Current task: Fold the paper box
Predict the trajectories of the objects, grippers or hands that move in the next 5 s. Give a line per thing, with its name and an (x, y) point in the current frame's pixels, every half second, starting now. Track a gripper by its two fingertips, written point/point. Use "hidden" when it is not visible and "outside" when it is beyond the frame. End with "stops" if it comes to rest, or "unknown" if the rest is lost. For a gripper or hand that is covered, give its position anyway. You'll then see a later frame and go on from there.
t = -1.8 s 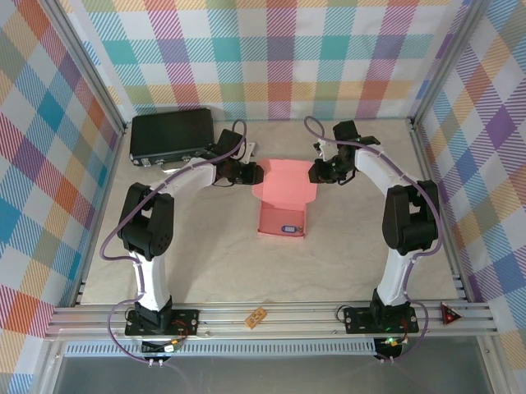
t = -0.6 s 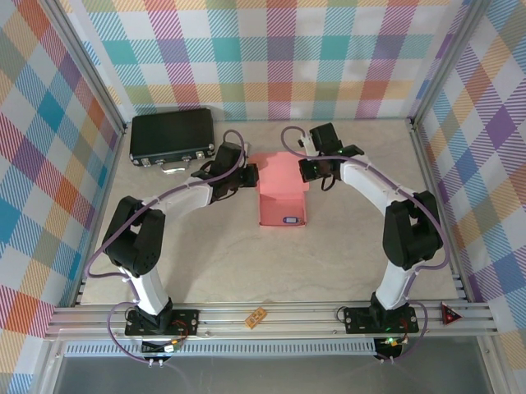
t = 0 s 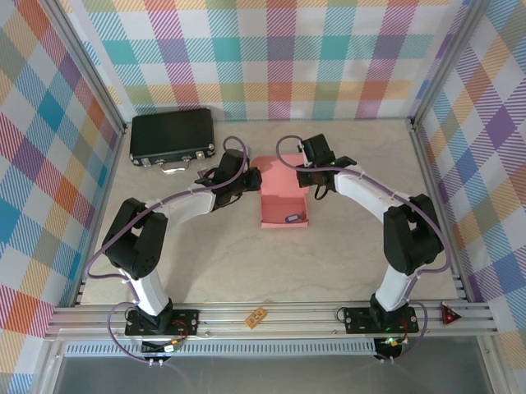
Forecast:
robot's left gripper: (257, 176)/(259, 176) (259, 178)/(262, 178) (260, 182)/(264, 181) (258, 182)/(264, 181) (253, 184)/(263, 183) (248, 170)/(263, 172) (253, 177)/(267, 181) (254, 175)/(266, 179) (255, 169)/(267, 173) (259, 172)/(267, 174) (259, 173)/(265, 175)
robot's right gripper: (306, 173)/(307, 173) (309, 177)/(310, 176) (312, 180)/(313, 180) (313, 180)/(315, 180) (313, 182)/(316, 181) (310, 183)/(317, 181) (308, 185)/(322, 182) (313, 183)/(326, 181) (311, 180)/(322, 179) (310, 181)/(318, 180) (310, 179)/(317, 178)

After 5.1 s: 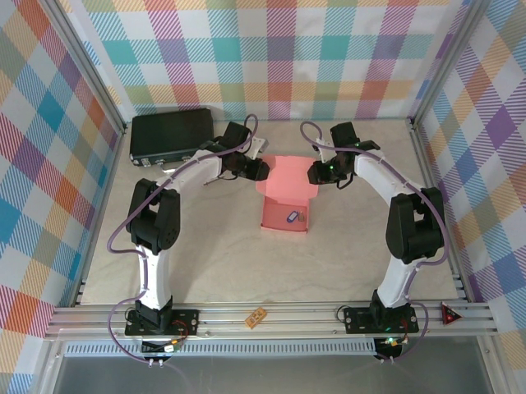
robot's left gripper: (260, 172)/(265, 174) (260, 173)/(265, 174) (261, 167)/(263, 168) (261, 172)/(261, 172) (261, 170)/(261, 170) (262, 173)/(262, 173) (262, 174)/(262, 174) (260, 175)/(261, 175) (262, 180)/(262, 180) (264, 184)/(265, 184) (265, 187)/(265, 187)
robot's right gripper: (311, 180)/(317, 179) (313, 180)/(316, 180) (313, 177)/(315, 176) (313, 178)/(314, 178) (313, 177)/(313, 177) (312, 178)/(312, 178) (311, 177)/(311, 177) (308, 178)/(308, 178) (308, 180)/(309, 180) (310, 184)/(311, 184) (310, 188)/(311, 188)

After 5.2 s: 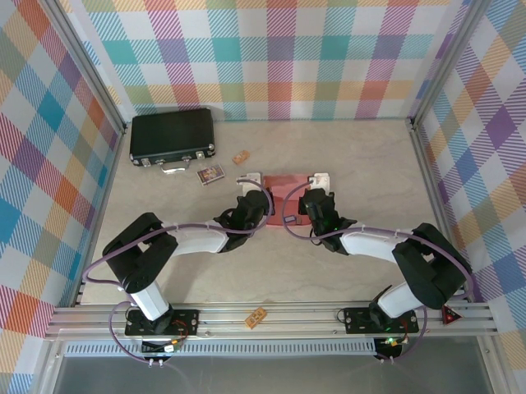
pink paper box: (288, 199) (288, 204) (287, 209) (287, 214) (289, 219) (292, 222) stops
small blue key tag: (292, 219) (291, 221) (291, 223) (290, 226) (292, 229) (295, 232) (297, 233) (298, 233) (298, 233) (298, 233) hidden
robot's left gripper: (265, 189)/(266, 189) (265, 192)/(266, 192) (266, 202)/(268, 202) (266, 208)/(268, 208) (263, 220)/(266, 221) (260, 226)/(263, 226) (250, 226)/(254, 226) (225, 216)/(229, 215) (234, 187)/(244, 186) (265, 203)/(274, 203) (267, 220)/(275, 220)
robot's right gripper: (310, 189)/(311, 189) (310, 193)/(311, 193) (311, 200)/(312, 200) (312, 206)/(312, 206) (313, 218)/(313, 218) (316, 226)/(320, 226) (320, 230)/(332, 231) (345, 240)/(359, 245) (345, 214)/(359, 219) (313, 210)/(326, 211) (311, 222)/(323, 223)

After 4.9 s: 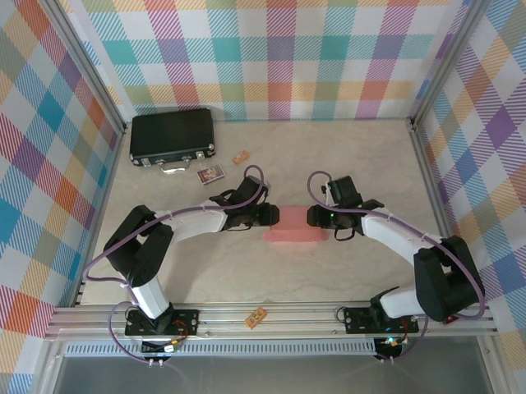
pink paper box: (295, 224) (294, 225) (279, 221) (279, 221) (279, 221) (284, 222) (286, 224) (285, 224) (282, 223) (274, 213) (265, 213)
robot's left gripper: (267, 216)/(276, 216) (267, 222)/(275, 221) (257, 238)/(267, 234) (232, 221)/(252, 218) (251, 208)/(270, 210) (257, 225)/(270, 224) (257, 229)/(270, 227) (259, 218)/(268, 217) (261, 216)/(266, 215) (253, 215)/(261, 213) (245, 223)/(253, 220)
robot's right gripper: (311, 218)/(323, 219) (307, 220)/(316, 221) (284, 203)/(294, 201) (300, 198)/(314, 197) (306, 233)/(321, 235) (295, 231)/(306, 236) (289, 224)/(300, 229) (289, 223)/(298, 227) (286, 223)/(294, 227) (278, 210)/(286, 214) (263, 203)/(271, 205)

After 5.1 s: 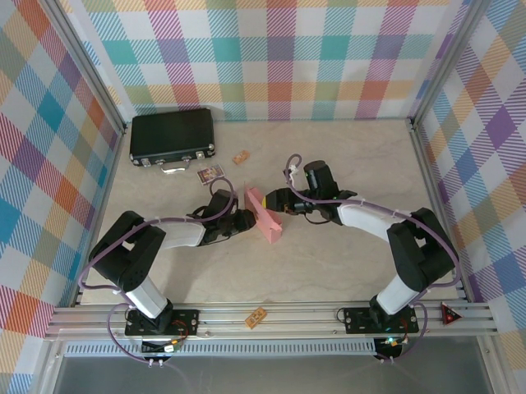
pink paper box: (264, 213) (263, 214) (264, 213) (266, 212) (268, 212) (268, 212) (268, 212) (269, 213) (271, 214) stops
robot's left gripper: (244, 222)/(252, 219) (242, 220)/(250, 217) (245, 220)/(253, 217) (248, 217)/(257, 214) (234, 183)/(250, 181) (251, 184)/(275, 189) (260, 195)/(279, 203) (264, 200)/(277, 208) (268, 199)/(278, 208) (272, 200)/(279, 210) (278, 204)/(282, 215)
robot's right gripper: (263, 204)/(271, 205) (276, 199)/(286, 200) (284, 220)/(292, 222) (272, 231)/(280, 232) (279, 225)/(288, 226) (305, 221)/(316, 223) (313, 226)/(323, 228) (313, 226)/(324, 229) (314, 227)/(325, 230) stops

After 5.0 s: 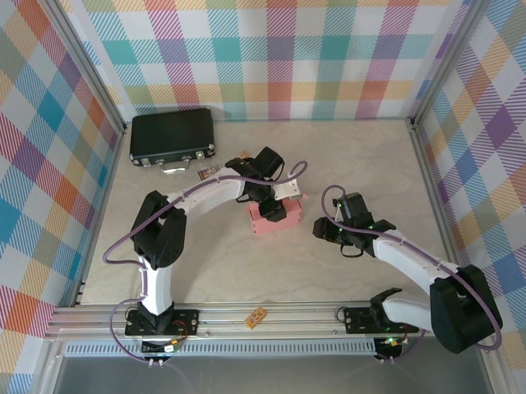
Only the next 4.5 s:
robot's left gripper: (278, 204)/(282, 215) (282, 206)/(282, 219) (283, 197)/(284, 221) (266, 178)/(277, 203) (230, 190)/(252, 202) (231, 199)/(246, 203) (240, 202)/(252, 205) (242, 206)/(251, 208) (244, 209)/(250, 210) (246, 209)/(250, 211)
robot's right gripper: (316, 229)/(328, 232) (317, 230)/(329, 233) (318, 232)/(330, 235) (318, 218)/(331, 218) (312, 203)/(324, 200) (306, 206)/(316, 203) (304, 206)/(314, 203) (304, 207)/(312, 205) (304, 206)/(310, 204) (302, 205)/(307, 204)

